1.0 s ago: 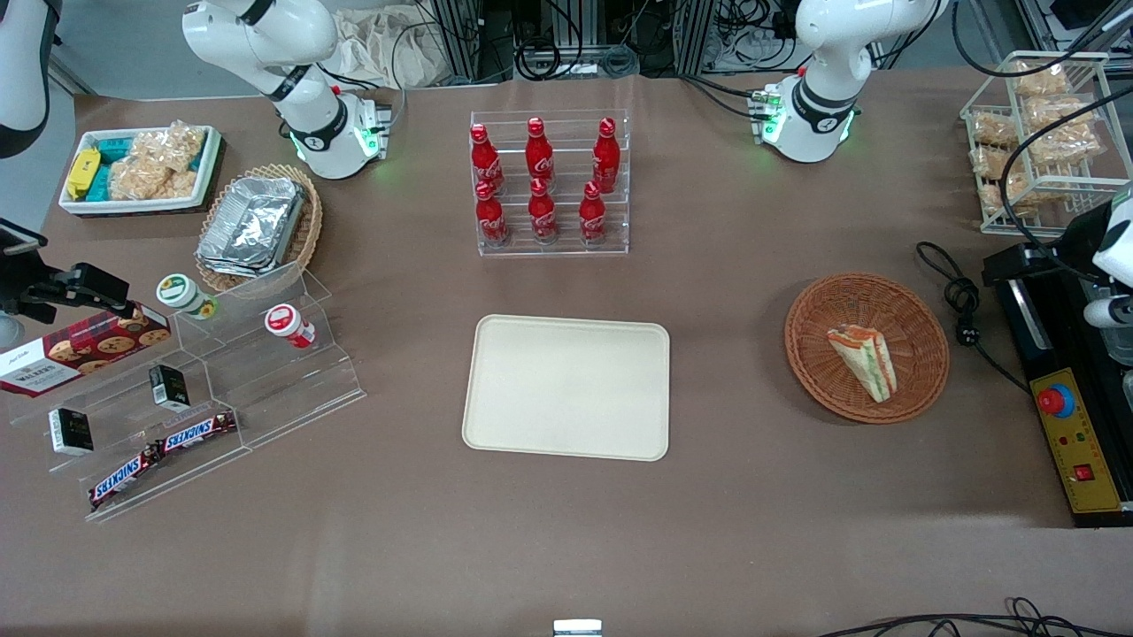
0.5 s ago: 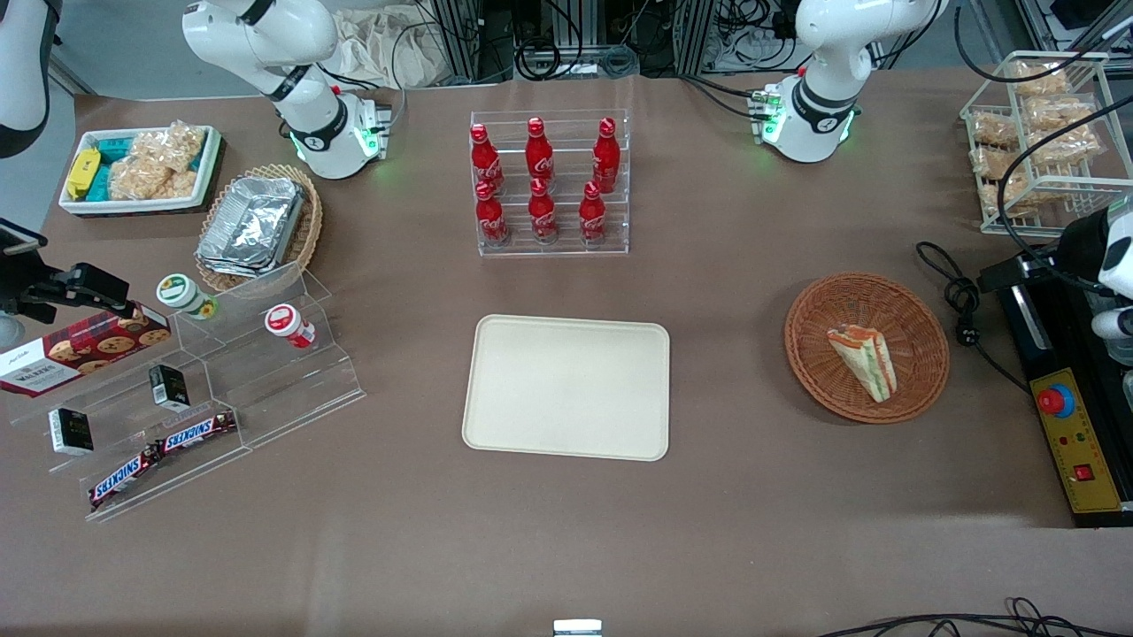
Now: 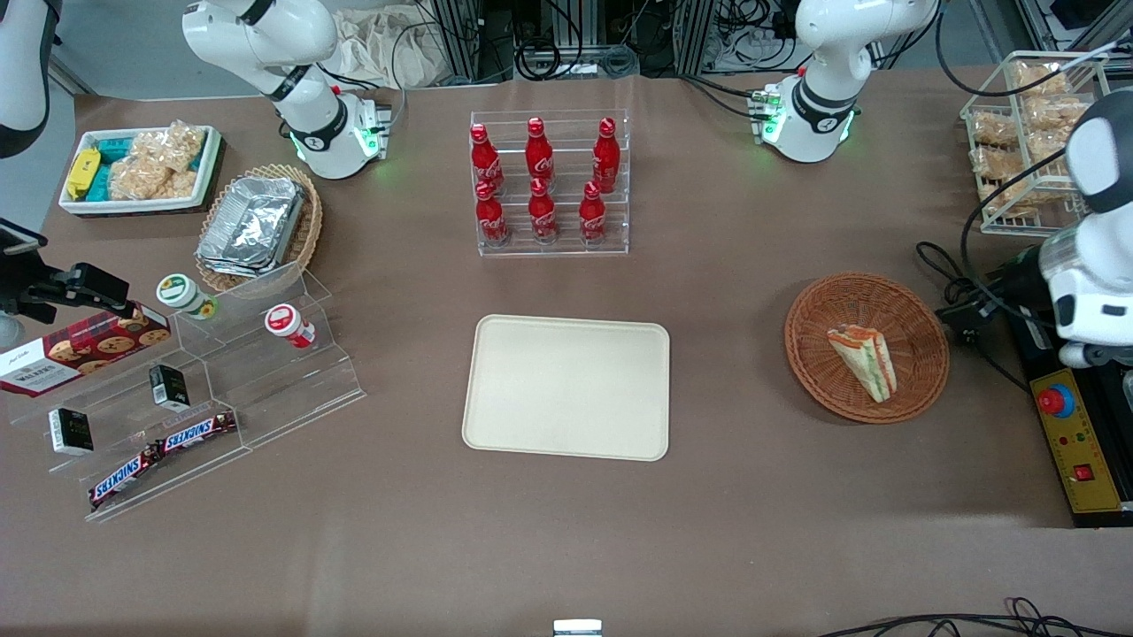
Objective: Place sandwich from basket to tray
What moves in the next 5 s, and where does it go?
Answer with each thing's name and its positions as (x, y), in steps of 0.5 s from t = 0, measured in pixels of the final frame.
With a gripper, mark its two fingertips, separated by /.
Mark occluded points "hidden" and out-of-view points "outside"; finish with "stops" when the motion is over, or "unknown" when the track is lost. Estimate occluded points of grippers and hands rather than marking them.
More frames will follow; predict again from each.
wrapped triangular sandwich: (864, 359) (864, 359) (864, 359) (864, 359) (864, 359) (877, 355) (896, 355) (780, 365) hidden hidden hidden
gripper: (950, 325)/(994, 290) (903, 354)/(935, 320) (879, 371)/(909, 339) (863, 374)/(892, 343) (857, 371)/(880, 346) (870, 364)/(880, 353) (903, 354)/(912, 348) (773, 361)/(784, 358) (670, 389)/(680, 386) (647, 396)/(657, 394) (624, 388)/(634, 386)

